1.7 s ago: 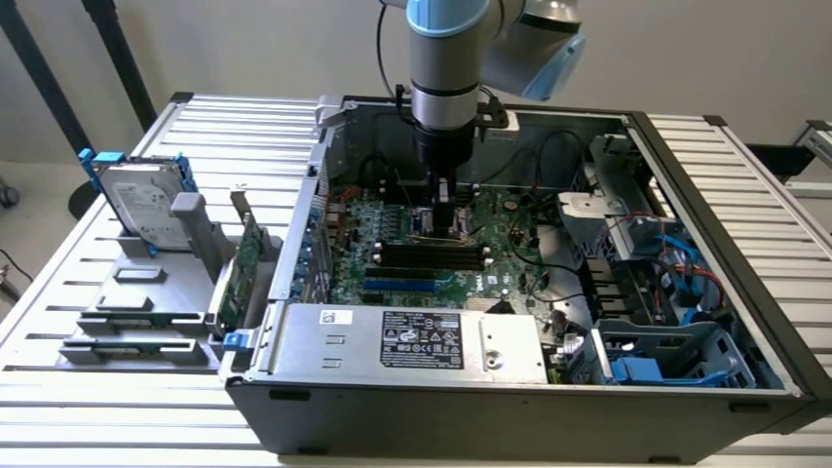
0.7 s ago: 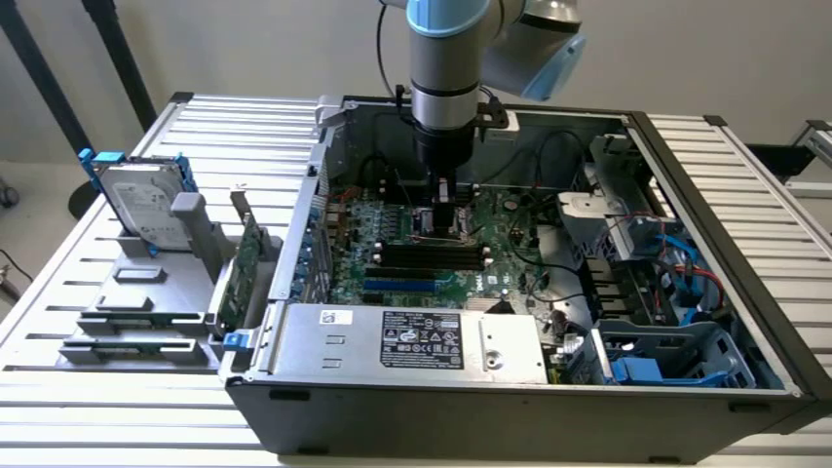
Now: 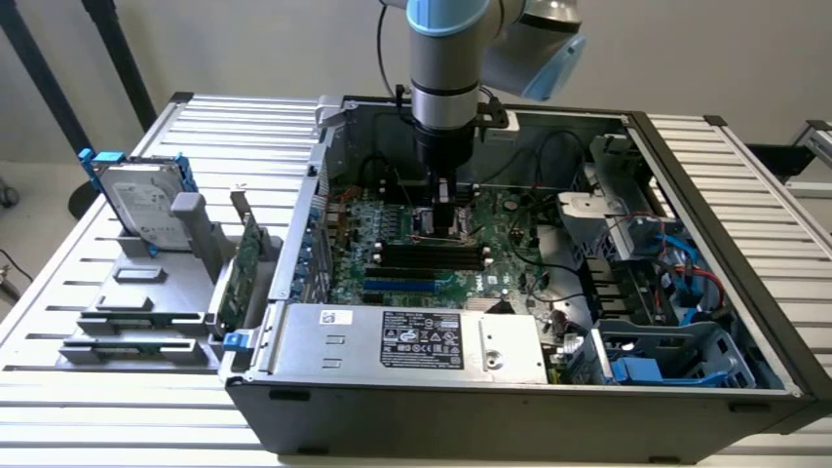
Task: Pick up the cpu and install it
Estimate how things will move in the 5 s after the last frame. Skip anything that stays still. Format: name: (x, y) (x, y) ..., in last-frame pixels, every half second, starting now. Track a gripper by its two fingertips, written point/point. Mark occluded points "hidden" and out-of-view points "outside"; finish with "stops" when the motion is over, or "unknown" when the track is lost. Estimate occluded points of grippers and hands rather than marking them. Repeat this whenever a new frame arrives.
gripper: (442, 237)/(441, 212) (442, 237)/(441, 212) (442, 236)/(441, 211) (440, 234)/(439, 214) (437, 230)/(436, 218) (429, 224)/(429, 223) (419, 224)/(419, 224) stops

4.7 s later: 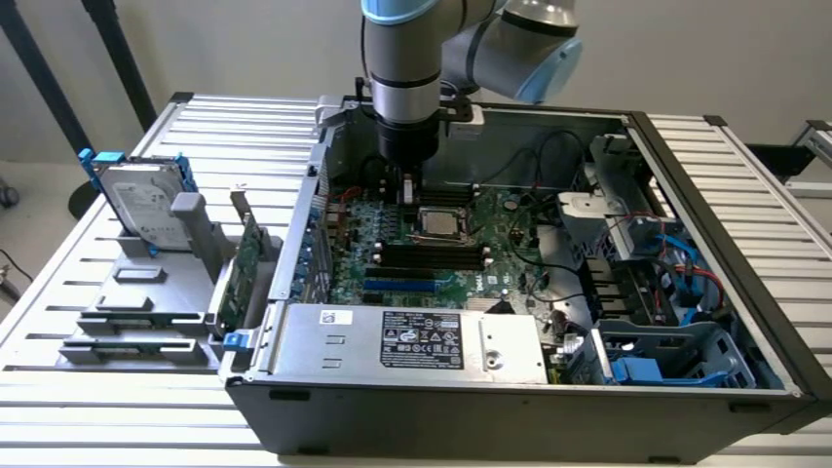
gripper: (411, 223)/(411, 223) (418, 223)/(418, 223) (434, 220)/(434, 220) (450, 212)/(450, 211) (466, 199)/(466, 199) (483, 196)/(483, 196) (500, 195)/(500, 195) (514, 195)/(514, 195) (515, 200)/(515, 200) (510, 202)/(510, 202) (498, 202)/(498, 202)

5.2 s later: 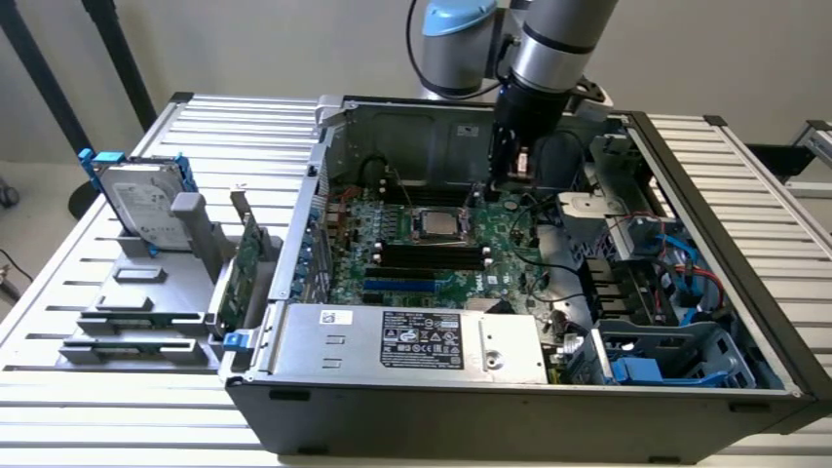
metal CPU socket load plate: (468, 208) (463, 208) (457, 210) (449, 215) (442, 220) stops
gripper: (494, 202)/(494, 201) (483, 200)/(483, 200) (474, 201)/(474, 201) (465, 203)/(465, 202) (457, 205)/(457, 205) (450, 205)/(450, 205) (442, 204)/(442, 204) (432, 204)/(432, 204) (423, 205)/(423, 204) (419, 208)/(419, 208) (419, 210)/(419, 210)

